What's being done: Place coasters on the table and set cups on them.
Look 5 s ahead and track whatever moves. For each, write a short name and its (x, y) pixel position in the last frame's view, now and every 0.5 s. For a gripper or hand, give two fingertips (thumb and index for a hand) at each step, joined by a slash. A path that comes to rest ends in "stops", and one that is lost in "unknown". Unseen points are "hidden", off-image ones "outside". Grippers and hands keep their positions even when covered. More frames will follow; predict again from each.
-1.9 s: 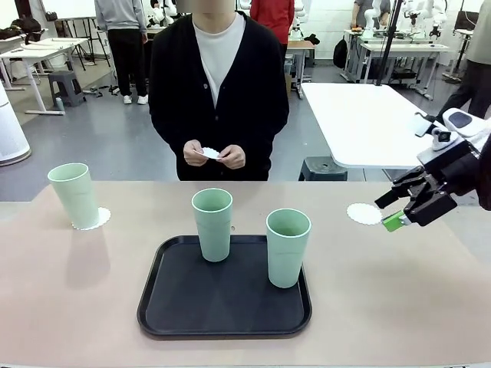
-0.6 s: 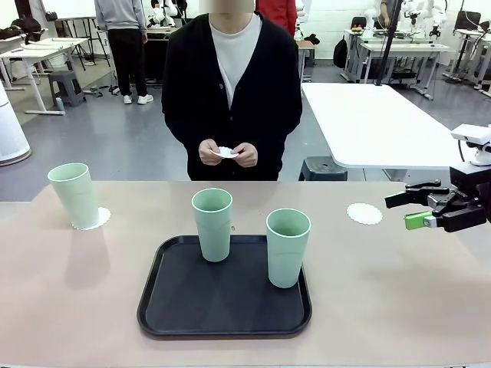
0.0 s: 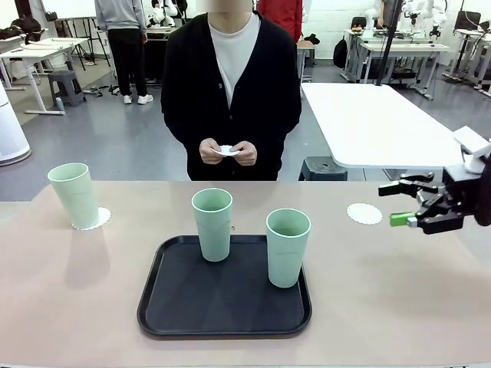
robot's right gripper: (378, 195)/(389, 221) (348, 226)/(358, 250) (326, 227)/(335, 254) (324, 228)/(332, 256) (322, 230)/(329, 258) (308, 237)/(314, 265) (301, 241)/(307, 270) (295, 243)/(302, 272) (289, 243)/(296, 272) (281, 237)/(287, 265) (274, 246)/(279, 268)

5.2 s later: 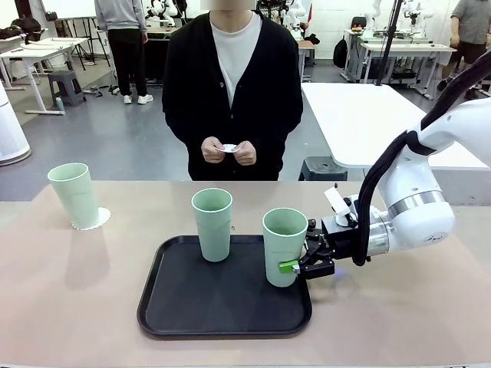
light green plastic cup: (284, 246) (289, 229) (295, 190) (299, 165) (337, 149) (388, 131) (390, 138) (392, 146) (390, 155) (384, 166) (380, 174)
robot's right gripper: (271, 252)/(273, 260) (276, 235)/(282, 259) (283, 172)/(290, 195) (283, 168)/(289, 190) (328, 149)/(334, 166) (390, 125)/(395, 137) (397, 124)/(403, 135) (386, 138)/(394, 152) (374, 160)/(382, 175) (372, 168)/(379, 182) (369, 175)/(376, 186)

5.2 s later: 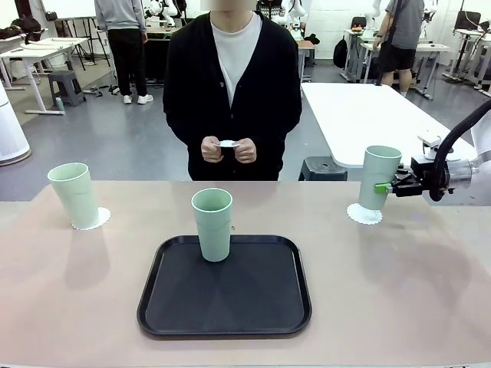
light green plastic cup: (378, 177) (376, 181) (375, 183) (374, 187) stops
robot's right gripper: (367, 177)/(374, 189) (366, 181)/(373, 192) (365, 183)/(372, 194) (363, 186)/(370, 197) (363, 187)/(370, 198) (363, 188)/(370, 199) (363, 188)/(370, 199) (363, 188)/(370, 199) (361, 188)/(369, 201) (361, 189)/(369, 201) (363, 192)/(372, 206)

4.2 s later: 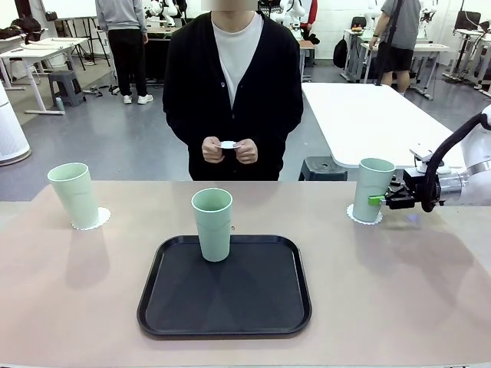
robot's right gripper: (361, 189)/(368, 201) (362, 189)/(370, 202) (363, 193)/(373, 207) (366, 196)/(375, 210) (376, 198)/(384, 211) (407, 194)/(408, 204) (428, 182)/(411, 191) (444, 171)/(414, 178) (442, 167)/(413, 174) (442, 167)/(413, 174) (447, 166)/(419, 165)

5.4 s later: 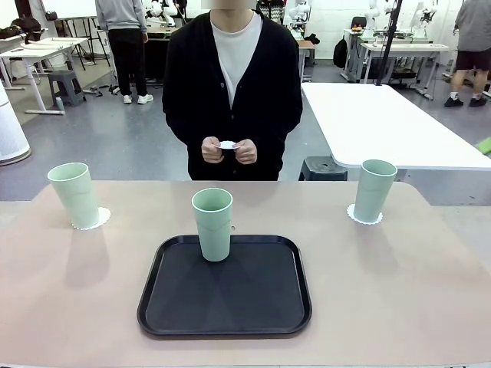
white scalloped paper coaster: (227, 145) (227, 145) (227, 144) (226, 146) (225, 175) (224, 205) stops
hand on the left: (220, 144)/(222, 150) (219, 144)/(221, 150) (220, 144)/(222, 150) (219, 144)/(221, 150) (213, 143)/(217, 149) (208, 143)/(213, 147) (209, 146)/(214, 151) (210, 149)/(216, 155) (212, 153)/(218, 159) (218, 151)/(224, 157) (223, 151)/(227, 159)
hand on the right: (234, 145)/(236, 150) (233, 145)/(235, 150) (233, 145)/(235, 150) (232, 146)/(232, 151) (232, 173)/(234, 178) (232, 199)/(236, 205) (224, 182)/(224, 190) (215, 165)/(213, 175) (206, 148)/(202, 160) (212, 150)/(209, 161) (220, 153)/(218, 164)
robot's right gripper: outside/(488, 154) outside outside stops

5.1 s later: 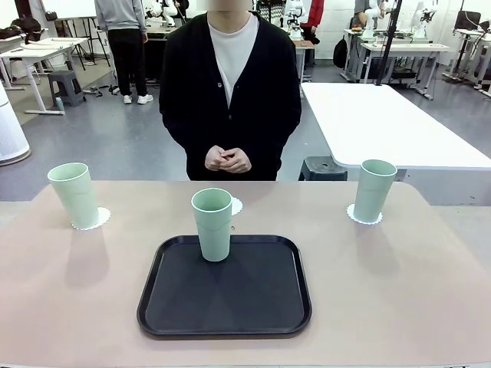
robot's right gripper: outside (483, 143)/outside (345, 171)/(343, 178) (314, 187)/(314, 199) (314, 187)/(314, 200) (300, 186)/(303, 204) (278, 195)/(280, 219) (264, 209)/(266, 233) (266, 207)/(268, 231) (254, 212)/(254, 234) (233, 219)/(233, 241)

